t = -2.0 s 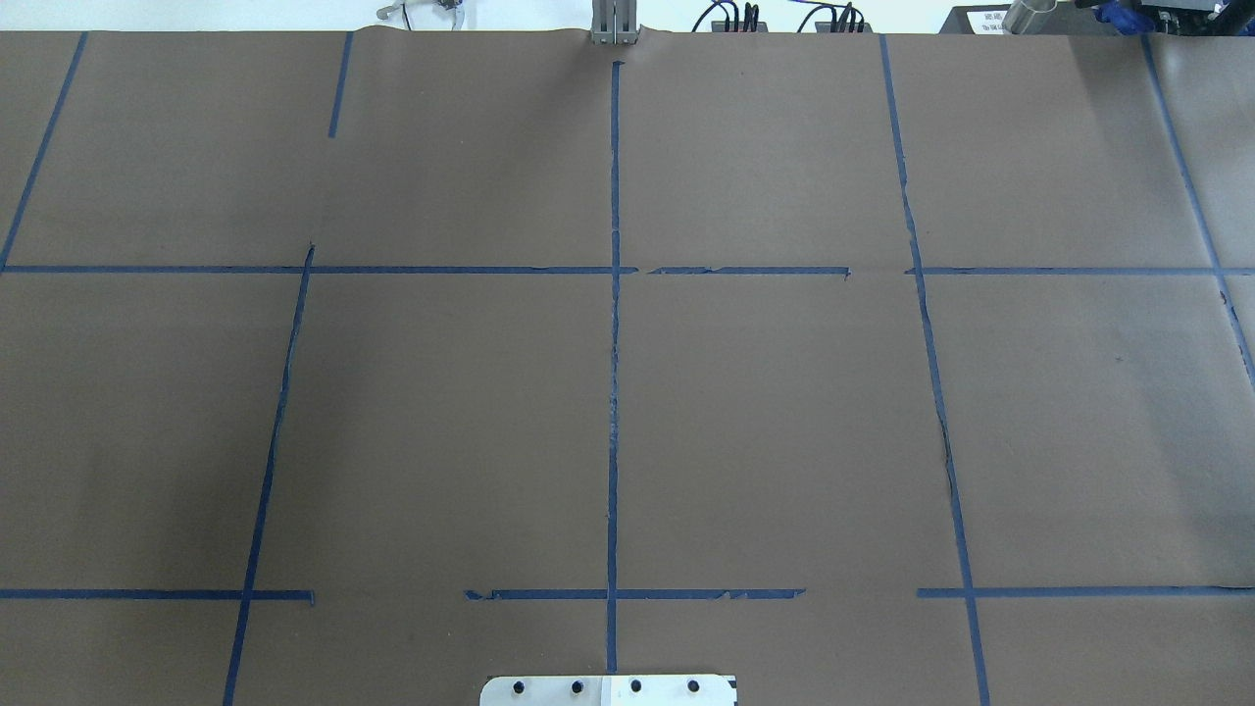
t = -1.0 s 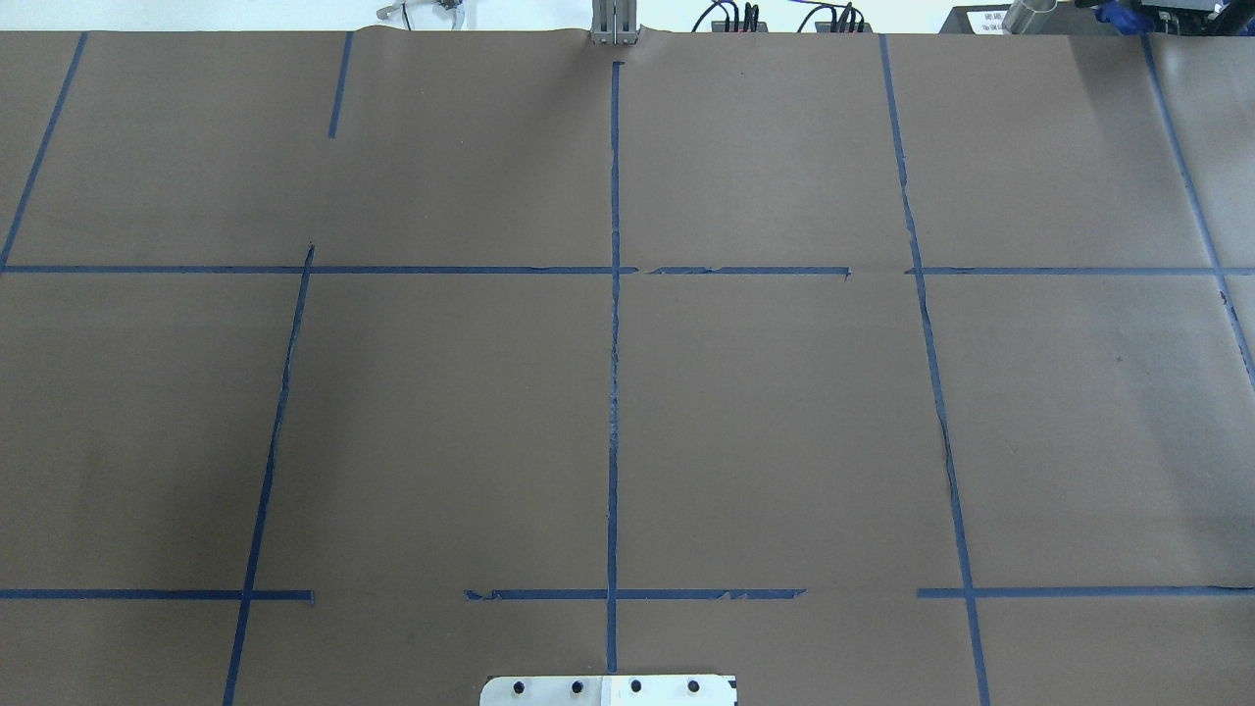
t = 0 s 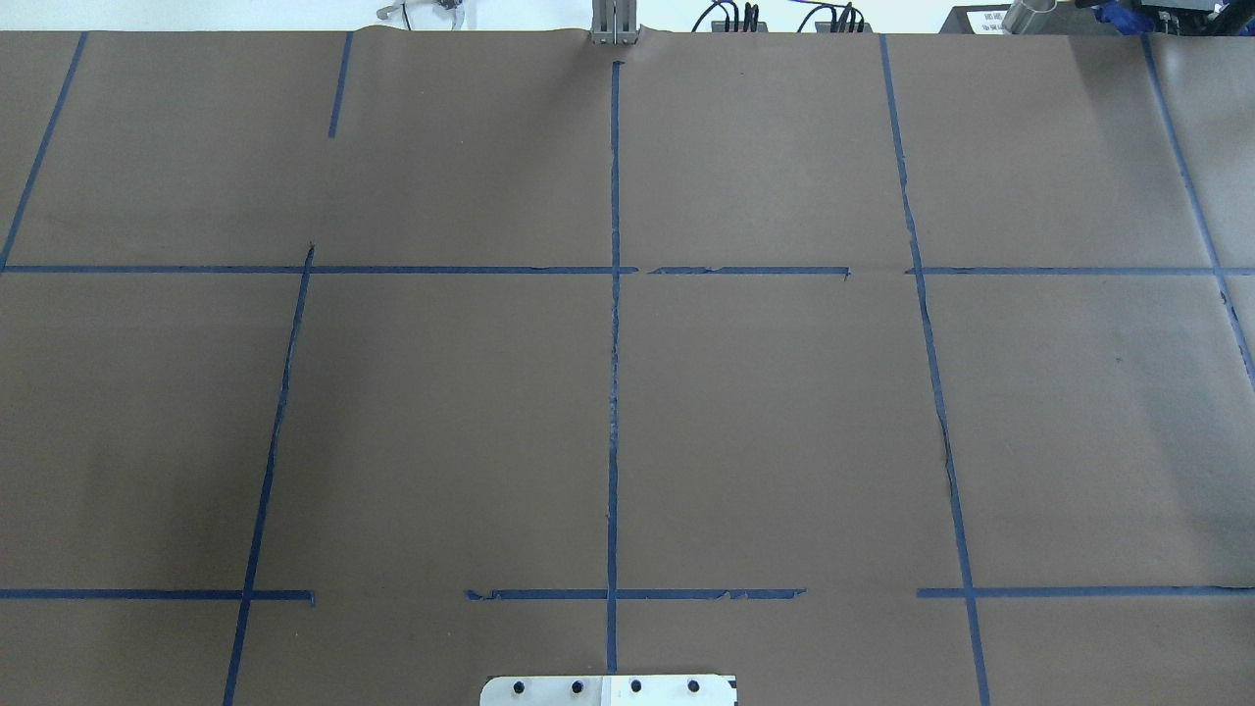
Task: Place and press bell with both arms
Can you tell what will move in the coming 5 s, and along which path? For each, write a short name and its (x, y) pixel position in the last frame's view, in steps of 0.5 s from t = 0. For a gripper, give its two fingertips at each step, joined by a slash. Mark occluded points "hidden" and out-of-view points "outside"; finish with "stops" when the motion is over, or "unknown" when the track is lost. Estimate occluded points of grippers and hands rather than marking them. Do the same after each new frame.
robot's left gripper: outside outside outside outside outside outside outside outside outside outside (187, 372)/(225, 369)

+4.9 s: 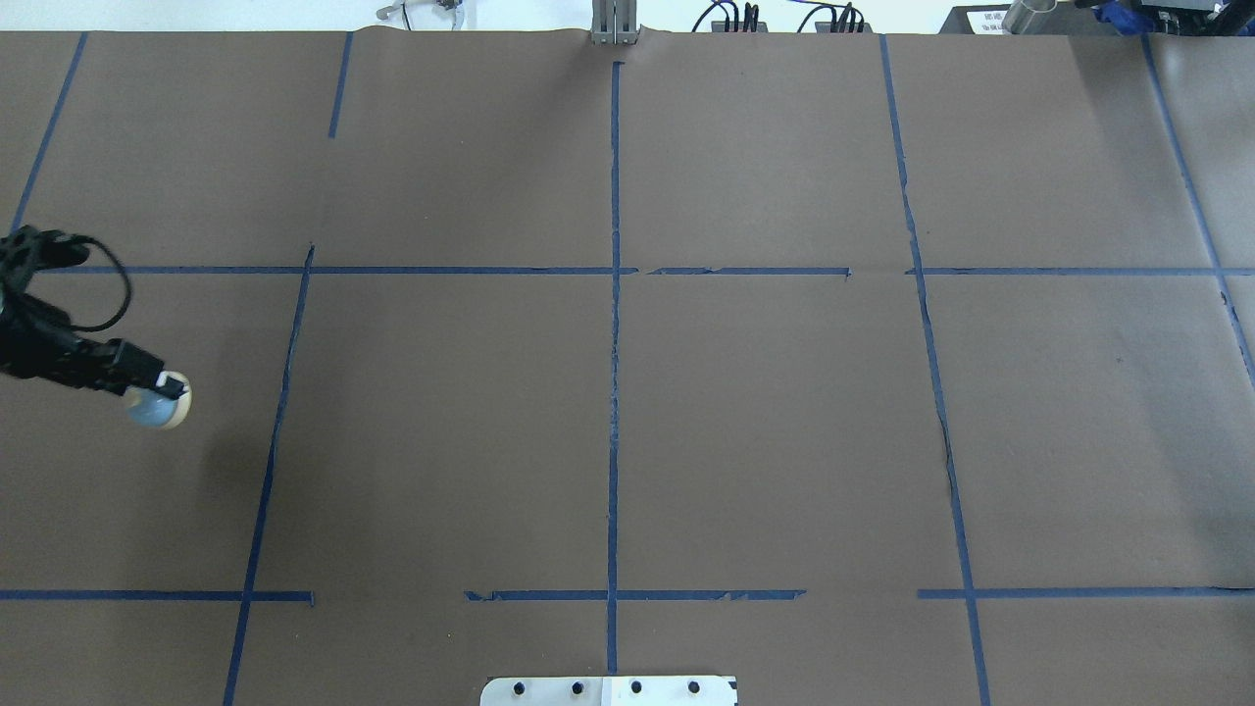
blue call bell: (159, 400) (335, 315) (539, 292) (585, 293) (596, 299) (606, 305) stops
robot's left gripper: (141, 395)/(179, 394) (368, 297)/(412, 293) (528, 286)/(575, 278) (589, 292)/(636, 283) (587, 300)/(636, 292) (588, 273)/(657, 260) (537, 205)/(609, 180) (358, 201)/(430, 170) (242, 245)/(315, 220) (222, 259)/(295, 235) (222, 261)/(295, 236)
robot's right gripper: outside outside outside outside outside outside (1166, 252)/(1230, 256) (888, 222)/(954, 243) (701, 265)/(753, 284) (627, 291)/(627, 291) (611, 296)/(611, 296)

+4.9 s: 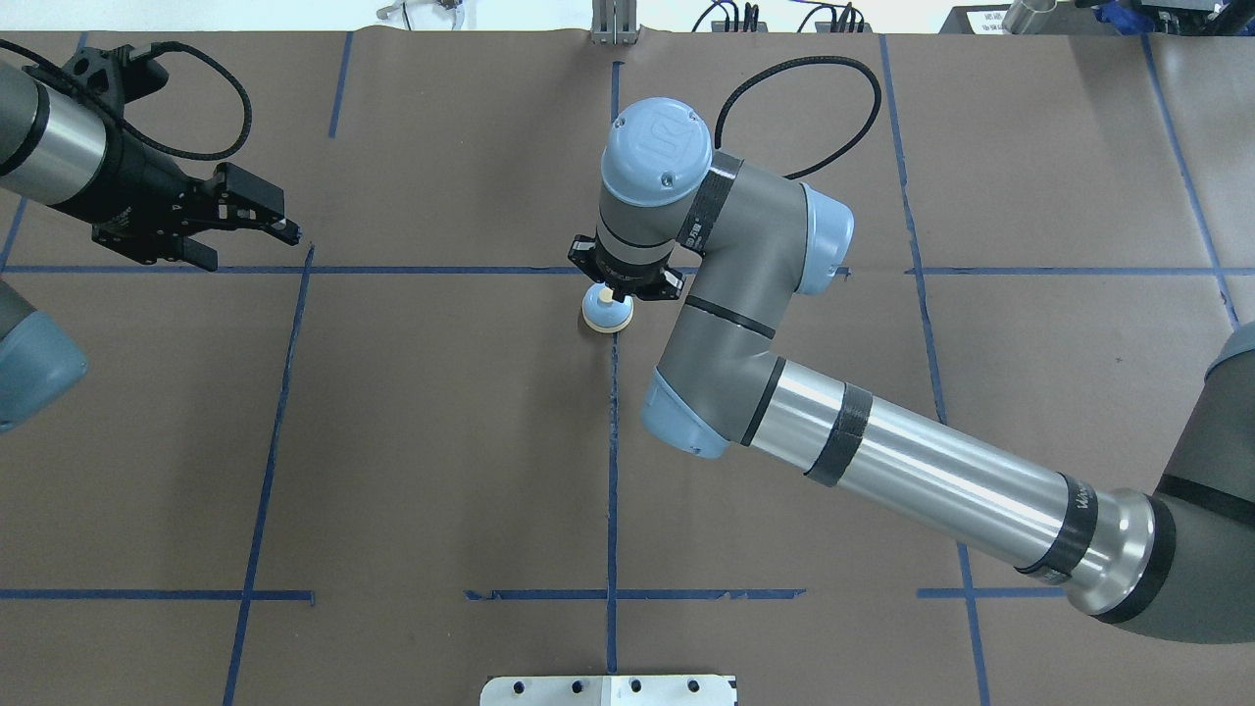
robot's left gripper: (222, 261)/(295, 237) (221, 260)/(295, 235) (221, 259)/(294, 234) (220, 259)/(293, 234) (181, 250)/(255, 237) (6, 200)/(80, 213) outside outside outside outside outside
robot's right gripper: (613, 296)/(613, 296) (610, 296)/(610, 296) (603, 294)/(603, 294) (629, 258)/(629, 258) (890, 203)/(892, 204) (1178, 200)/(1231, 214) outside outside outside outside outside

